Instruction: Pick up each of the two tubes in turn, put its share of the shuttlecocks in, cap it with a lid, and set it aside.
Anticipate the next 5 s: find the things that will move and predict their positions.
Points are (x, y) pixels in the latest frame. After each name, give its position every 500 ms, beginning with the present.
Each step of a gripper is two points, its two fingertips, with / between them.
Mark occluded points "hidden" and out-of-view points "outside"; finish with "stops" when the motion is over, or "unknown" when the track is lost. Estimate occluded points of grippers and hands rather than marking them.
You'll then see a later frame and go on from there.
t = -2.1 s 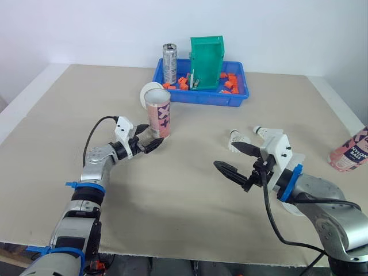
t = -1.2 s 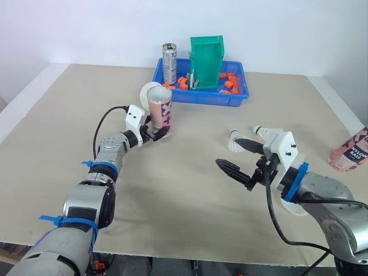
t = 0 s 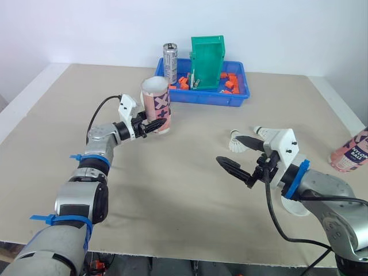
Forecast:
pink patterned tube: (156, 105) (143, 141) (140, 162) (140, 168) (140, 173) (143, 173) (148, 172) (154, 170) (160, 170) (164, 171) (161, 172)
white shuttlecock: (238, 141) (238, 141) (238, 141) (236, 140) (233, 138) (199, 145) (179, 152) (173, 158) (172, 161) (176, 162) (174, 165)
left gripper: (155, 111)/(167, 119) (141, 142)/(143, 158) (137, 158)/(133, 177) (136, 164)/(131, 184) (136, 169)/(131, 189) (140, 169)/(135, 189) (145, 168)/(140, 188) (149, 166)/(145, 187) (154, 166)/(152, 187) (157, 167)/(156, 189) (156, 168)/(153, 190)
right gripper: (235, 137)/(216, 158) (236, 148)/(216, 165) (234, 147)/(217, 158) (233, 142)/(220, 148) (232, 137)/(225, 139) (195, 151)/(190, 154) (194, 149)/(189, 158) (224, 134)/(218, 152) (271, 136)/(259, 155) (307, 154)/(289, 166) (295, 151)/(281, 160)

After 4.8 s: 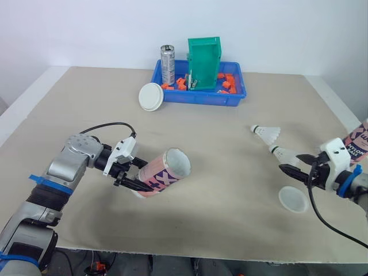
white shuttlecock: (287, 158) (288, 140) (272, 129) (199, 146) (175, 159) (173, 161) (173, 161) (173, 159) (173, 159) (177, 158) hidden
white shuttlecock: (267, 134) (267, 134) (267, 134) (267, 134) (267, 134) (267, 134) (267, 134) (266, 132) (222, 142) (192, 141) (179, 156)
right gripper: (296, 156)/(279, 166) (293, 145)/(283, 151) (276, 138)/(272, 141) (210, 151)/(207, 158) (197, 154)/(196, 166) (263, 139)/(251, 150) (280, 133)/(265, 142) (267, 135)/(259, 139) (226, 148)/(223, 152) (198, 146)/(197, 153) (185, 148)/(190, 166)

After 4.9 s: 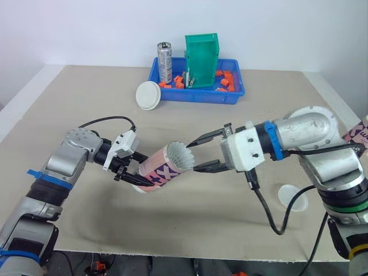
pink patterned tube: (164, 167) (163, 167) (157, 167) (160, 162) (169, 155) (183, 163) stops
white shuttlecock: (179, 156) (178, 156) hidden hidden (176, 141) (187, 151) (183, 154) stops
translucent white lid: (294, 200) (294, 200) hidden hidden (294, 200) (294, 200) (294, 200) (294, 196) (294, 197) (284, 191) (219, 147)
left gripper: (157, 164)/(155, 186) (156, 164)/(155, 185) (152, 163)/(151, 184) (155, 159)/(155, 180) (163, 155)/(165, 176) (179, 163)/(184, 182) stops
right gripper: (186, 147)/(193, 169) (181, 152)/(182, 156) (166, 157)/(167, 161) (178, 150)/(179, 153) (210, 135)/(210, 139) (257, 150)/(257, 153) (287, 159)/(288, 181) (289, 172)/(290, 191) (286, 175)/(288, 194) (278, 178)/(278, 182) (210, 129)/(211, 133)

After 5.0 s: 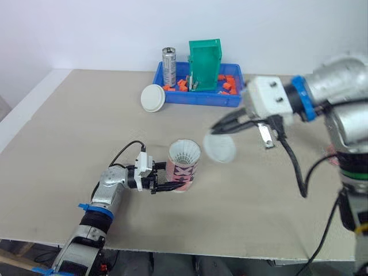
translucent white lid: (219, 147) (191, 148) (191, 147) (187, 153) (186, 150) (185, 150) (184, 151) (183, 152) stops
right gripper: (210, 129)/(211, 133) (179, 132)/(181, 136) (178, 133)/(181, 137) (173, 140)/(175, 144) (173, 135)/(175, 139) (169, 135)/(175, 144) (165, 135)/(174, 149) (165, 136)/(175, 151) (182, 143)/(185, 146) (181, 154)/(184, 157) (188, 116)/(196, 136)

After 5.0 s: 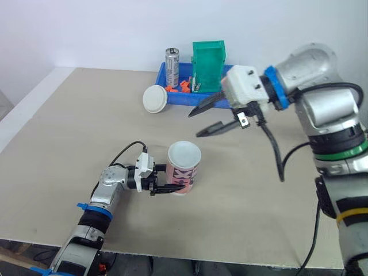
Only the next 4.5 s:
pink patterned tube: (183, 168) (178, 168) (181, 168) (181, 168) (176, 168) (229, 130) (297, 120) (311, 137) (313, 138) (309, 137)
translucent white lid: (185, 154) (179, 155) (182, 155) (182, 155) (176, 156) (234, 113) (310, 101) (327, 119) (330, 121) (327, 120)
left gripper: (181, 167)/(186, 186) (177, 170)/(180, 196) (142, 157)/(143, 184) (135, 153)/(135, 186) (134, 154)/(137, 186) (161, 136)/(166, 166) (188, 123)/(197, 149) (200, 124)/(209, 149) (198, 122)/(208, 148) (168, 133)/(179, 154)
right gripper: (188, 116)/(196, 136) (217, 132)/(218, 165) (208, 159)/(205, 187) (187, 160)/(182, 189) (178, 160)/(170, 188) (230, 126)/(215, 143) (299, 117)/(279, 125) (314, 131)/(294, 139) (313, 146)/(285, 154) (309, 160)/(286, 170)

